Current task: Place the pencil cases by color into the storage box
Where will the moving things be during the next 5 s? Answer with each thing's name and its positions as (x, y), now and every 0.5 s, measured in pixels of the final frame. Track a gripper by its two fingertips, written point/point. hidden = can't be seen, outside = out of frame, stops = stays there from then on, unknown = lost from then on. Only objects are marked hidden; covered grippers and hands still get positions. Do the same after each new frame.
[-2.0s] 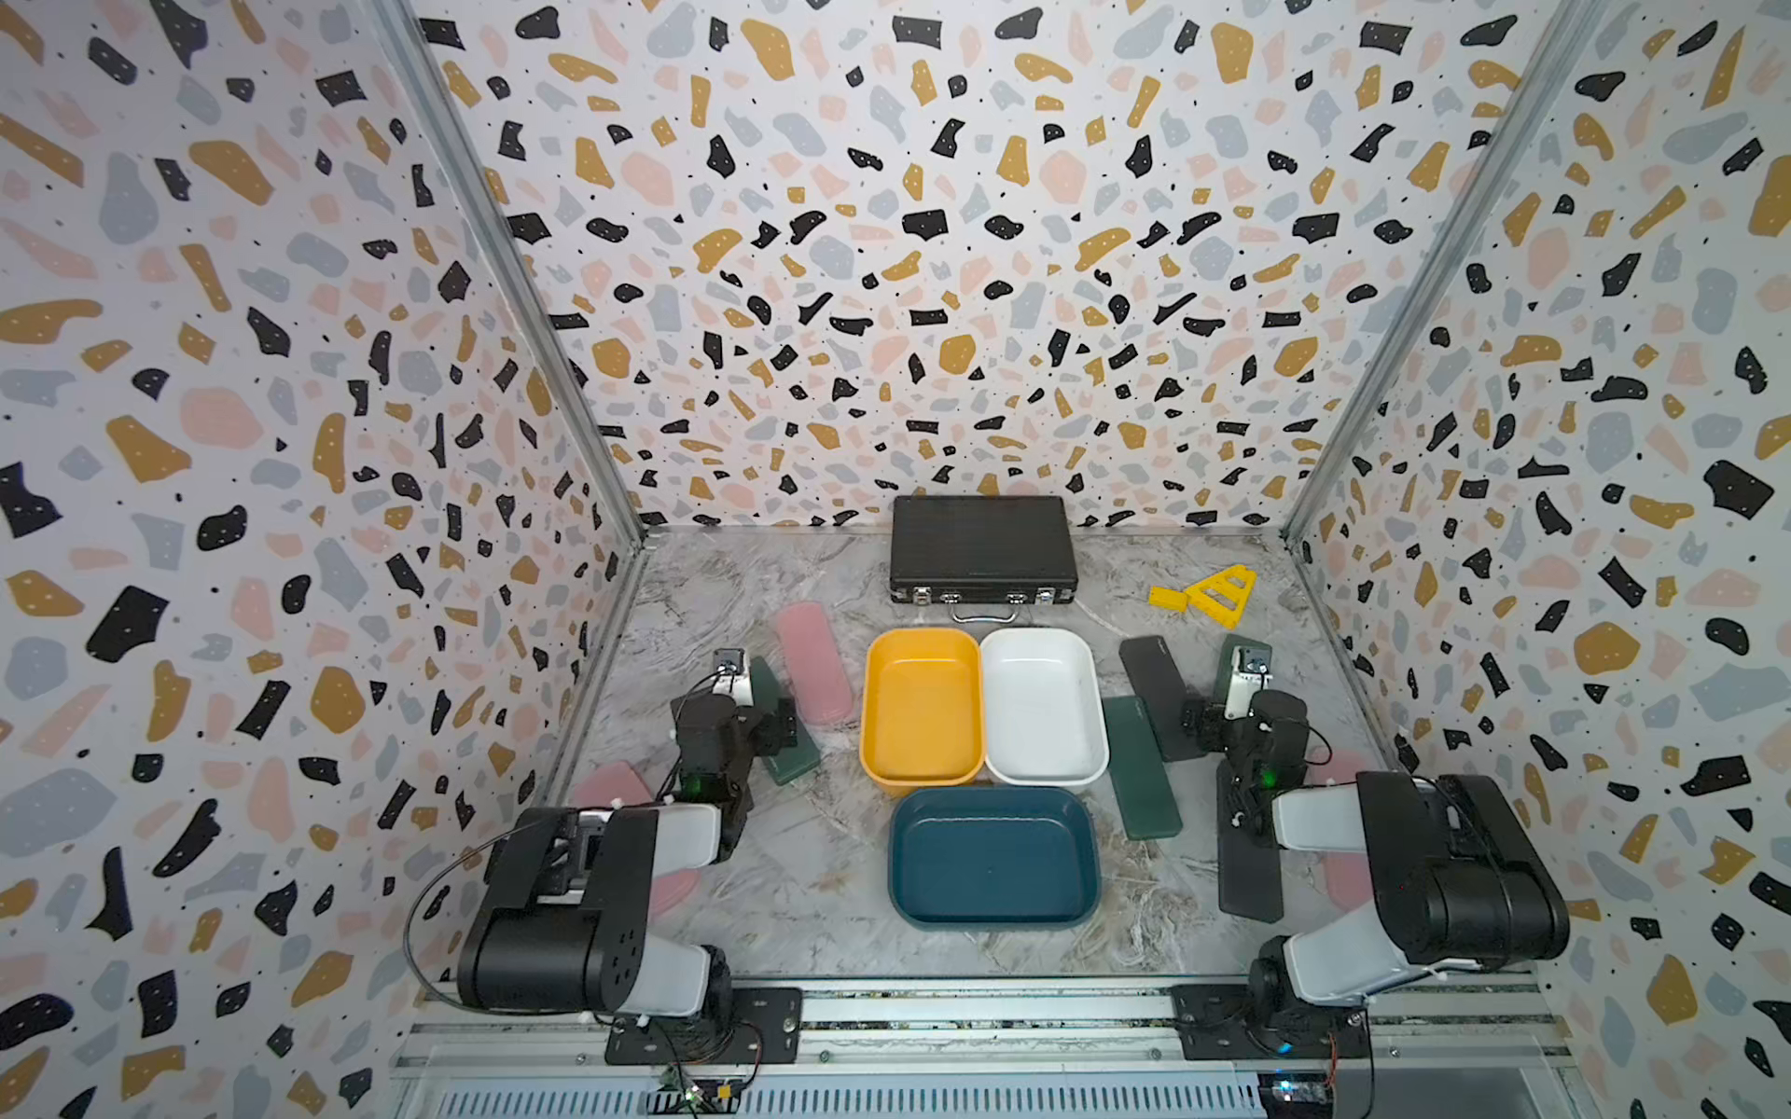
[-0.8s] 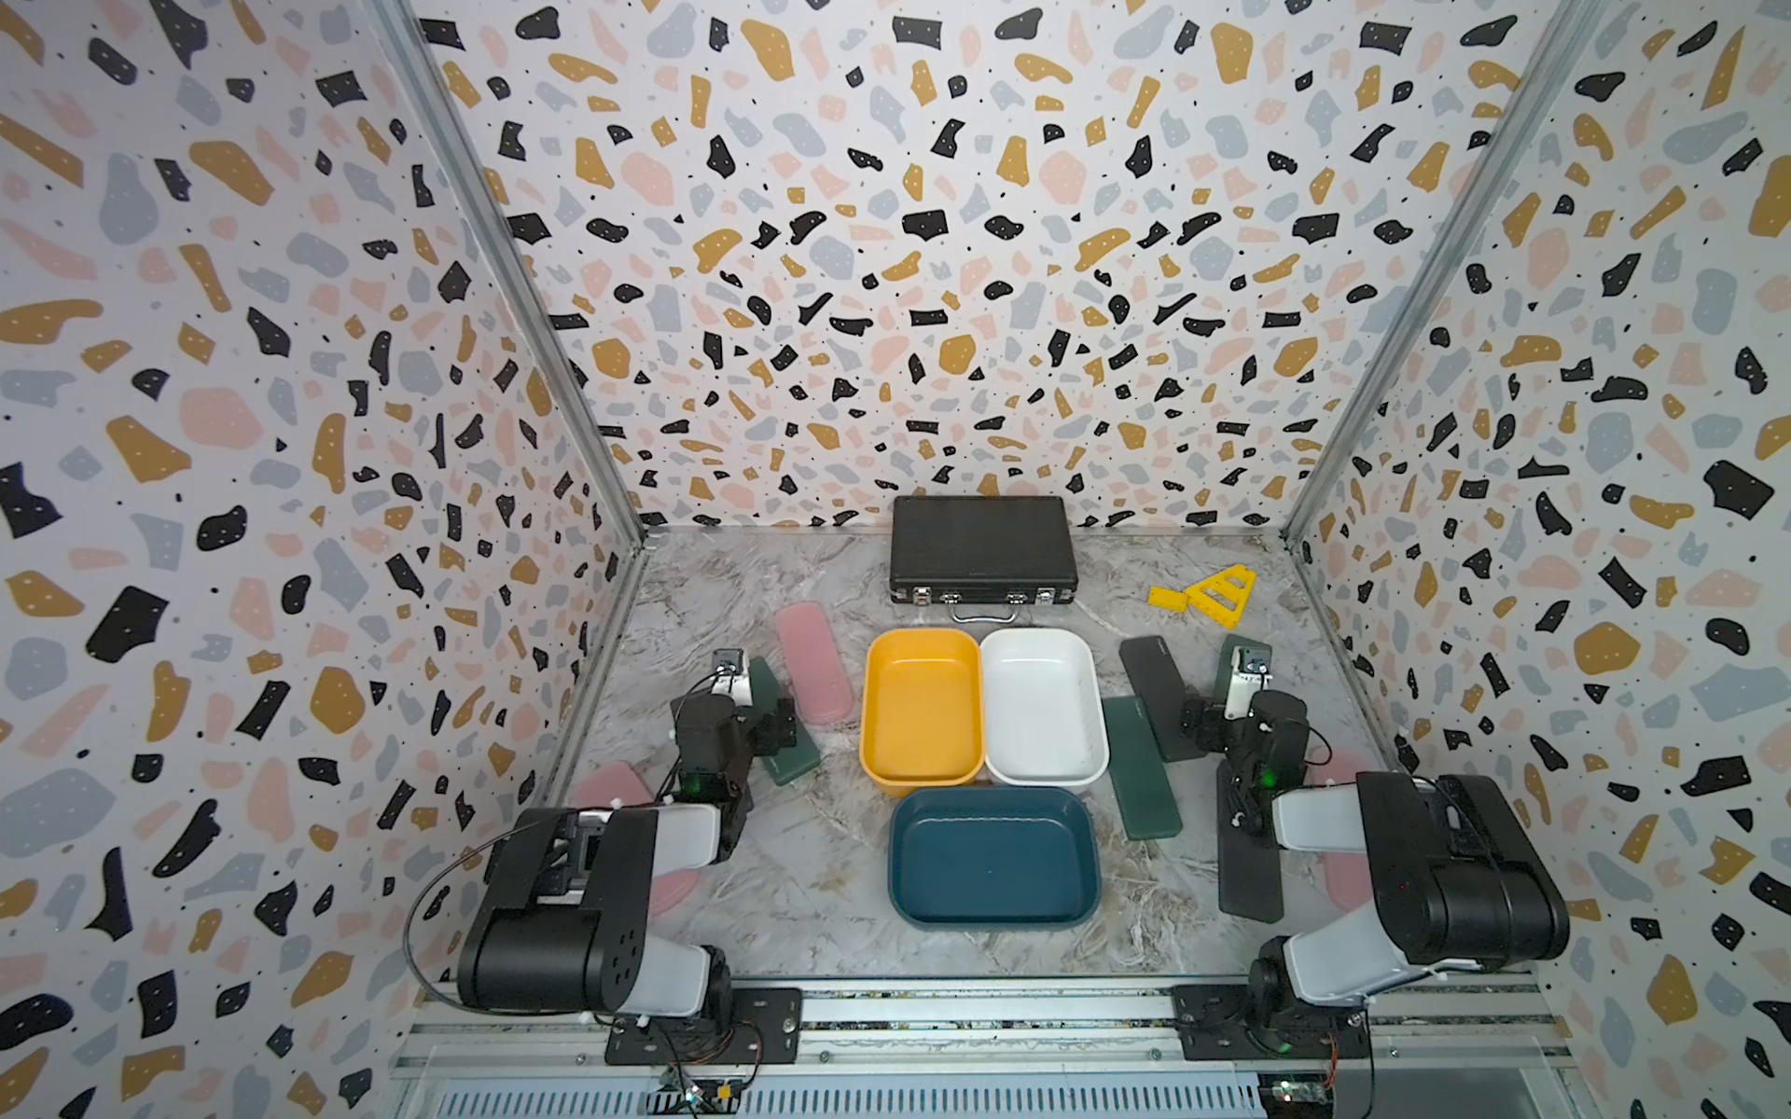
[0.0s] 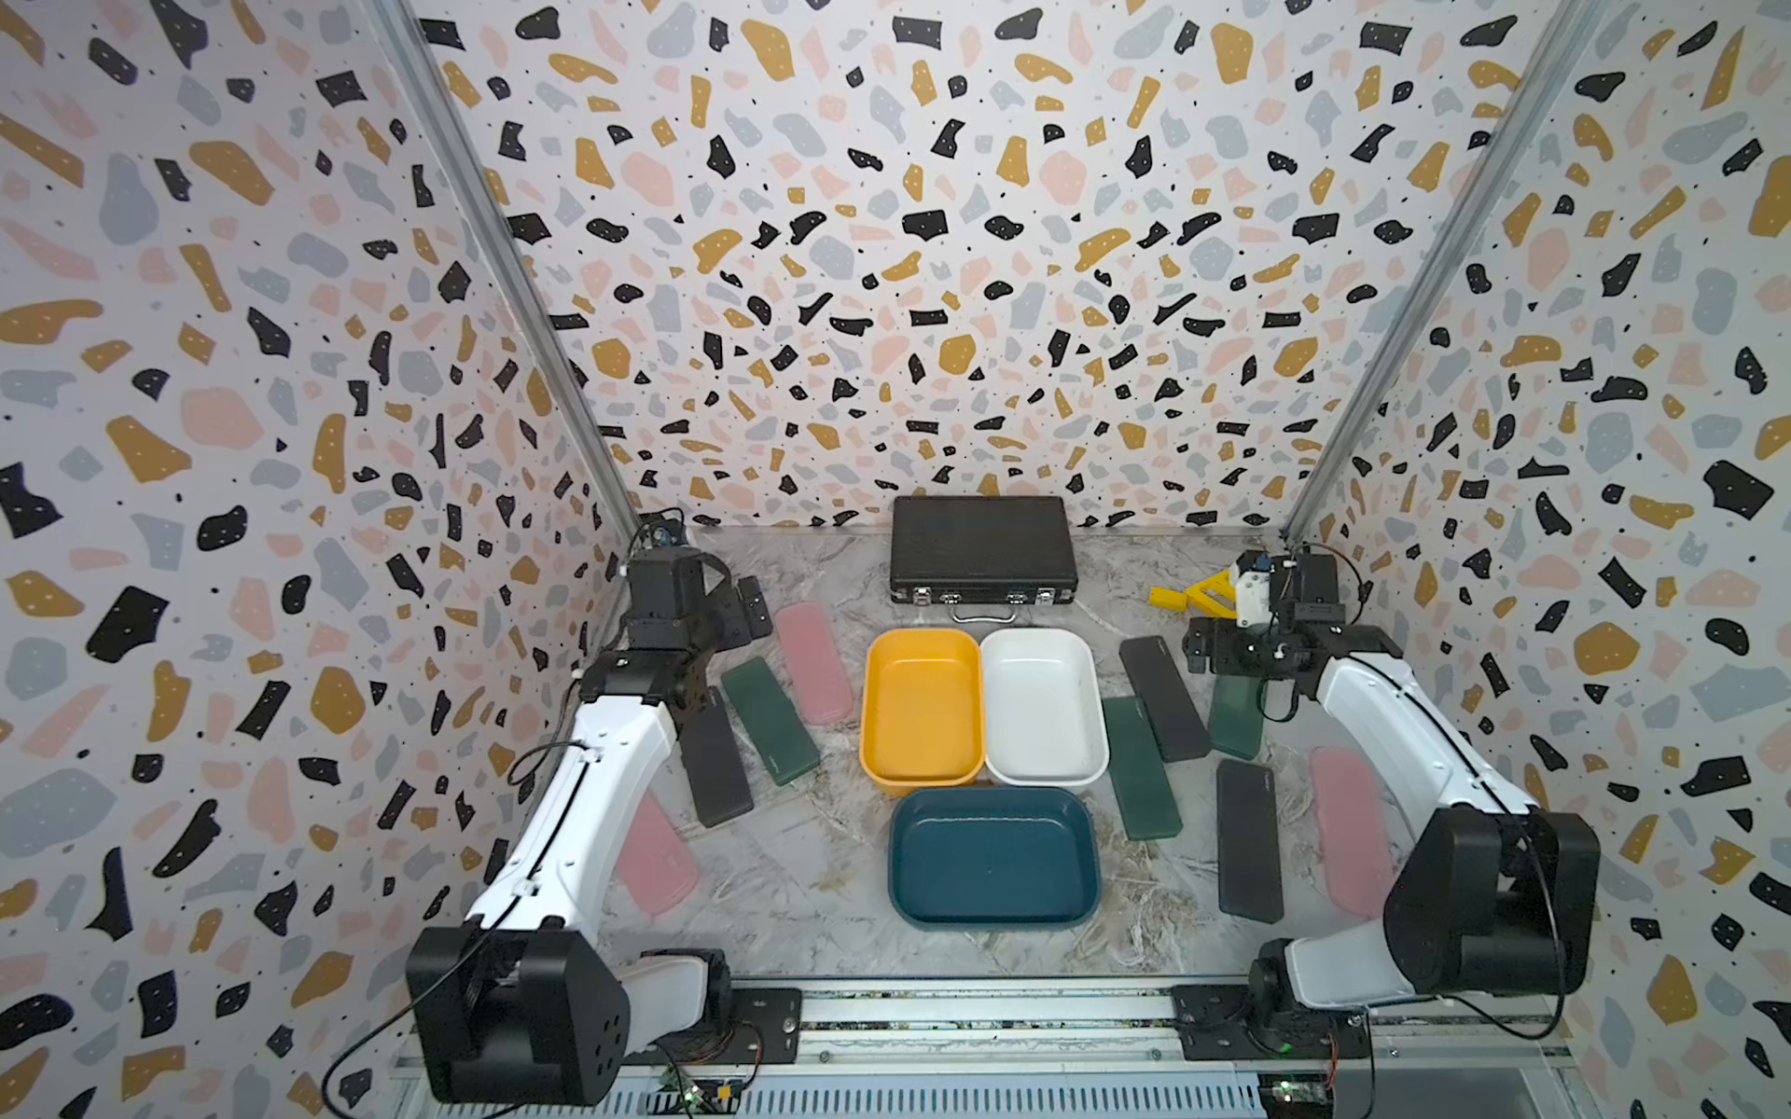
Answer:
black pencil case: (1161, 697) (1161, 697) (1161, 697) (1161, 697) (1161, 697) (1161, 697) (1171, 692) (1165, 689) (1153, 691) (1090, 689) (1062, 692)
left gripper: (683, 599)/(753, 582) (677, 618)/(744, 601) (681, 622)/(751, 605) (683, 624)/(753, 607) stops
right gripper: (1187, 635)/(1259, 635) (1159, 635)/(1231, 627) (1139, 640)/(1213, 631) (1125, 646)/(1201, 635) (1123, 651)/(1196, 642) (1127, 654)/(1188, 643) (1131, 650)/(1188, 639) (1126, 641)/(1185, 633) (1117, 635)/(1175, 629) (1055, 636)/(1113, 631) (1028, 643)/(1087, 640)

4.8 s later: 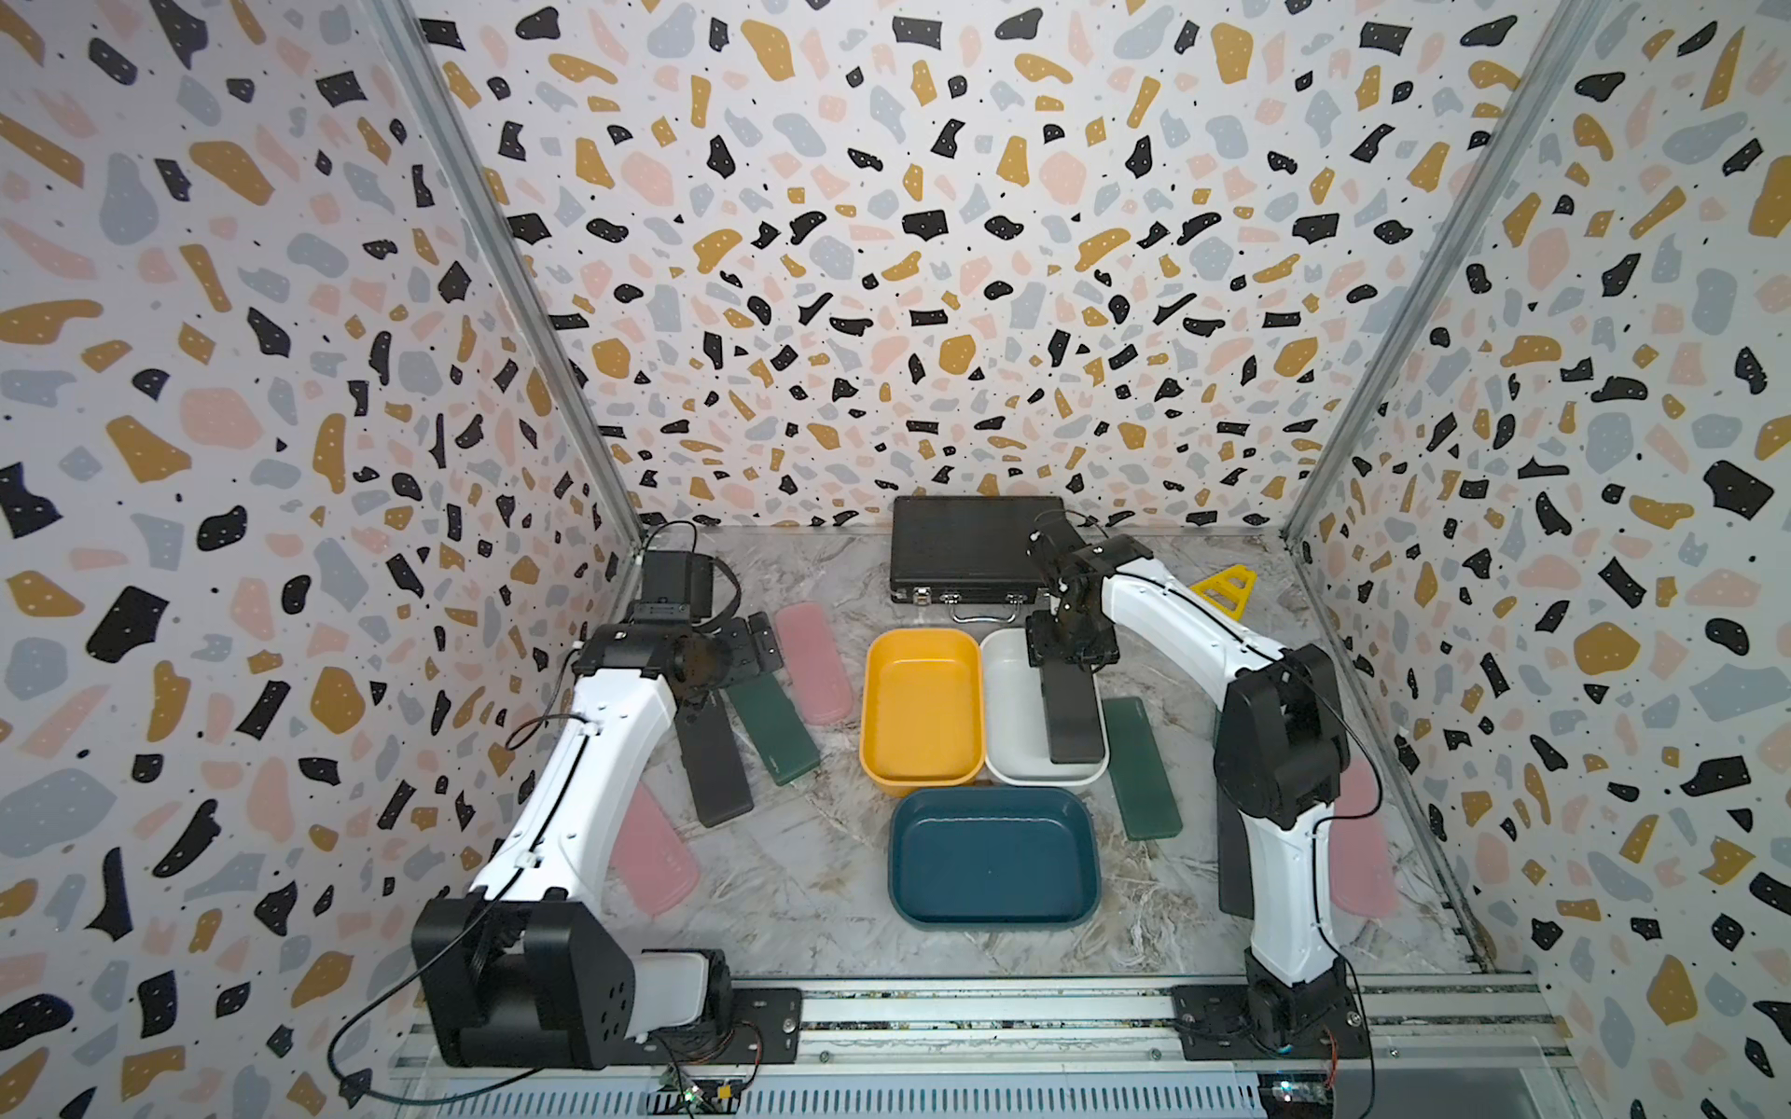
left gripper: (691, 635)/(761, 618) (691, 635)/(761, 618) (691, 636)/(761, 619) (691, 640)/(761, 623) (691, 643)/(761, 627) (690, 648)/(760, 631) (691, 653)/(761, 636) (705, 624)/(775, 610) (756, 601)/(820, 590) (773, 628)/(838, 615) (781, 638)/(847, 625)
right gripper: (1033, 641)/(1091, 638) (1021, 646)/(1080, 643) (1018, 656)/(1077, 654) (1016, 665)/(1076, 663) (1013, 674)/(1075, 671) (1010, 670)/(1084, 667) (1015, 657)/(1092, 654) stops

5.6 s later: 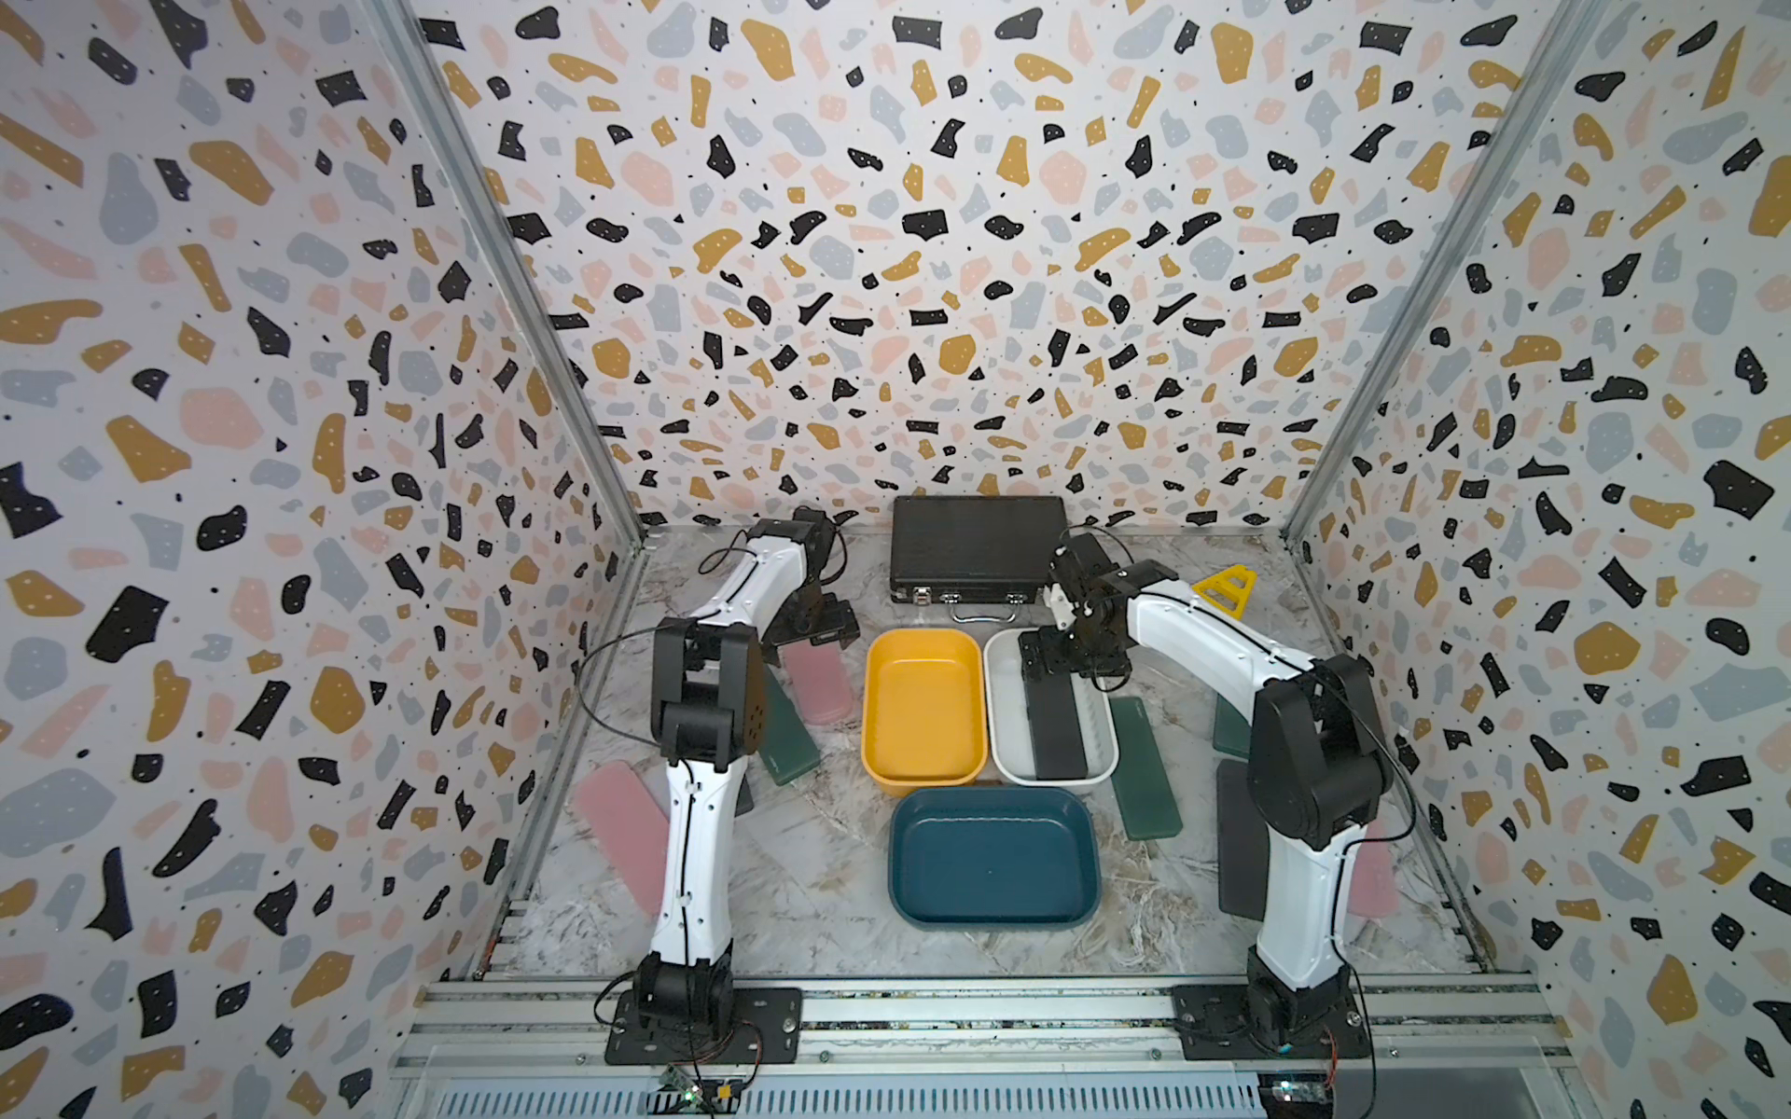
pink pencil case: (814, 663) (817, 669) (817, 666) (808, 643) (830, 651) (875, 672) (907, 683) (914, 694) stops
left gripper: (786, 643)/(854, 632) (789, 649)/(851, 641) (787, 649)/(848, 641) (775, 623)/(839, 613) (796, 627)/(864, 621) (842, 649)/(912, 646) (873, 663)/(943, 660) (883, 673)/(951, 672) stops
right gripper: (1024, 657)/(1100, 655) (1024, 657)/(1100, 655) (1027, 657)/(1102, 655) (1040, 654)/(1116, 651) (1058, 664)/(1132, 660) (1076, 686)/(1151, 681) (1096, 702)/(1169, 697) stops

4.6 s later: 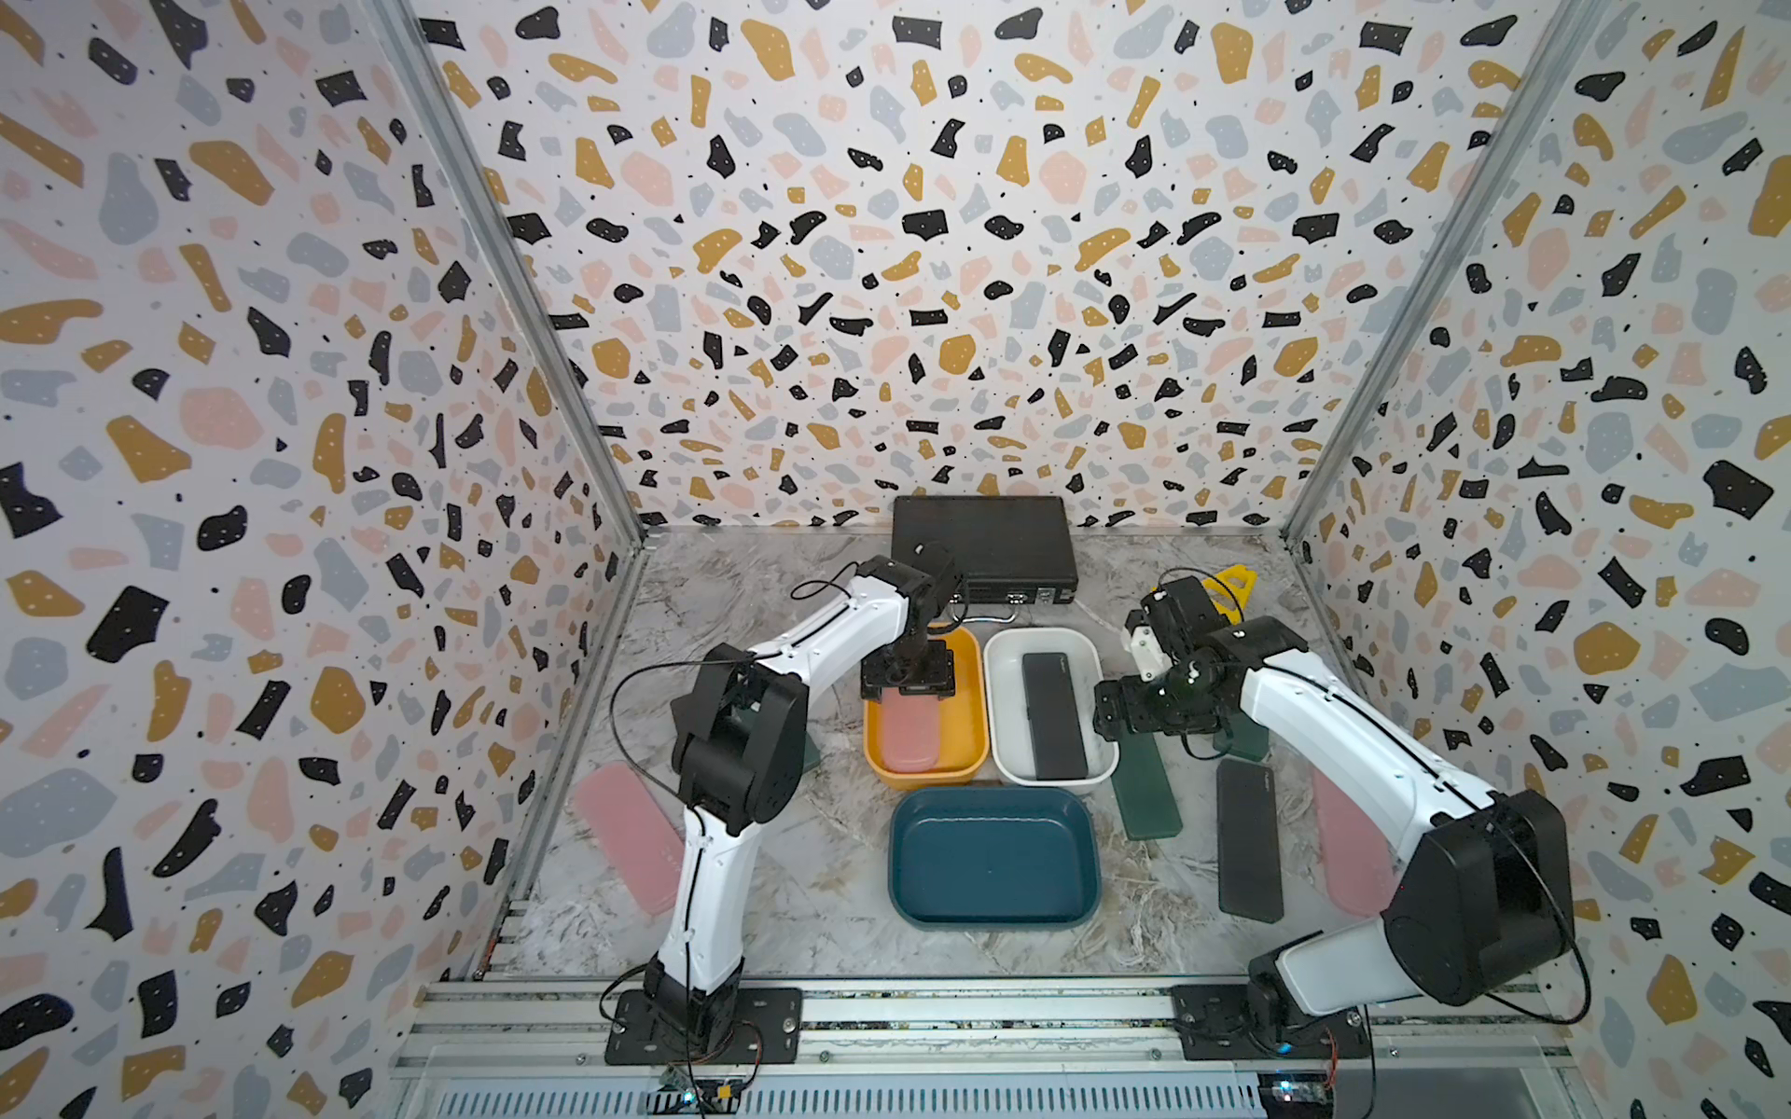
right gripper: (1100, 705)/(1173, 699) (1100, 705)/(1173, 699) (1100, 707)/(1173, 701) (1102, 707)/(1175, 702) (1114, 703)/(1187, 699) (1127, 700)/(1199, 696) (1145, 693)/(1218, 691) (1189, 674)/(1262, 677) (1214, 669)/(1285, 674) stops

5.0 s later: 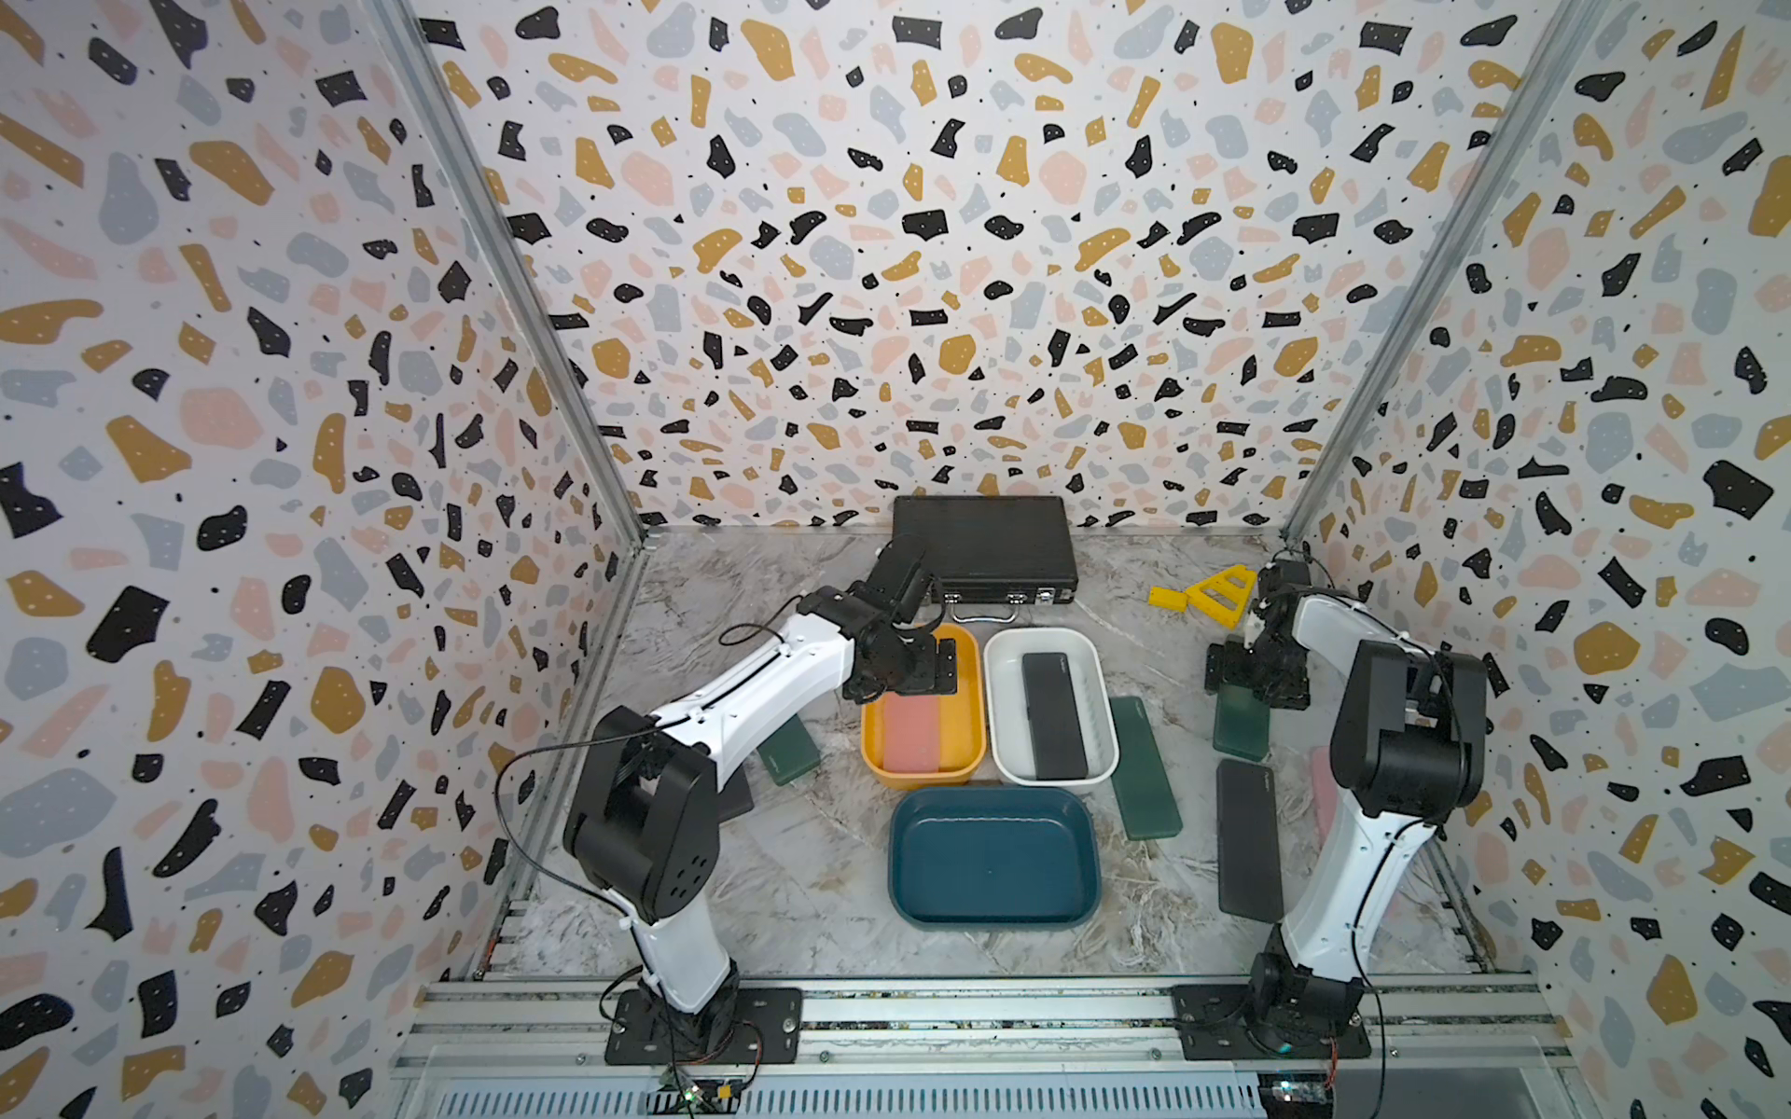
green pencil case: (1240, 697) (1240, 697) (1237, 691) (1221, 661) (1189, 648) (1133, 659) (1066, 716) (1022, 783) (1003, 816) (992, 845) (991, 859)
left gripper: (862, 677)/(951, 674) (862, 677)/(951, 674) (862, 677)/(949, 674) (850, 665)/(935, 660) (831, 656)/(913, 649) (802, 653)/(881, 641) (767, 646)/(842, 629) (746, 650)/(819, 634) stops
right gripper: (1209, 671)/(1279, 677) (1214, 674)/(1271, 680) (1212, 669)/(1268, 674) (1194, 649)/(1254, 653) (1162, 648)/(1222, 642) (1109, 674)/(1164, 645) (1058, 747)/(1094, 697) (1033, 816)/(1047, 760) (1014, 849)/(1019, 791) (1001, 876)/(1004, 820) (999, 890)/(1002, 832)

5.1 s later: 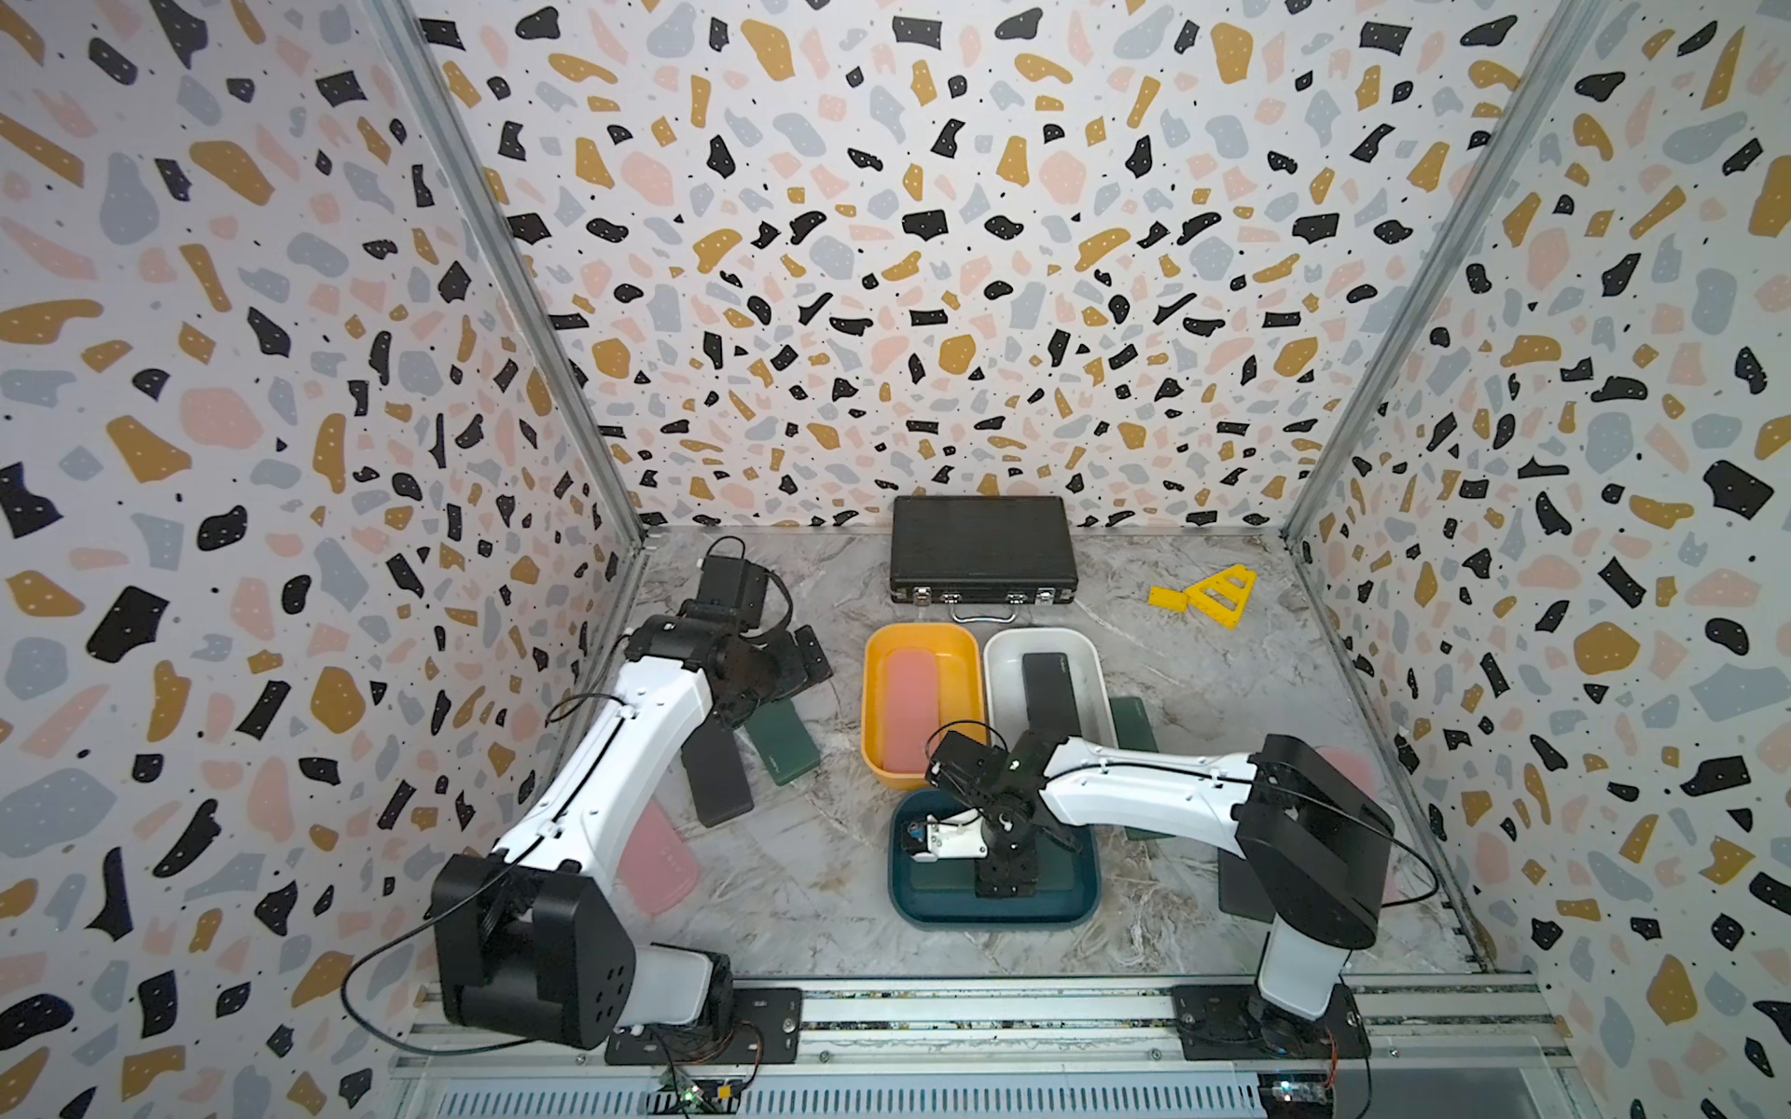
left gripper: (744, 660)/(820, 643) (744, 663)/(820, 646) (744, 666)/(820, 649) (747, 675)/(824, 660) (750, 690)/(825, 673) (749, 699)/(825, 683) (746, 706)/(825, 691) (744, 716)/(825, 697) stops
right gripper: (999, 892)/(1002, 834) (996, 892)/(999, 834) (999, 898)/(1002, 831) (1005, 899)/(1009, 821) (1014, 890)/(1024, 812) (1021, 888)/(1041, 811) (1027, 889)/(1053, 814) (1033, 887)/(1063, 814) (1034, 886)/(1065, 814) (1041, 884)/(1075, 814) (1047, 876)/(1083, 806)

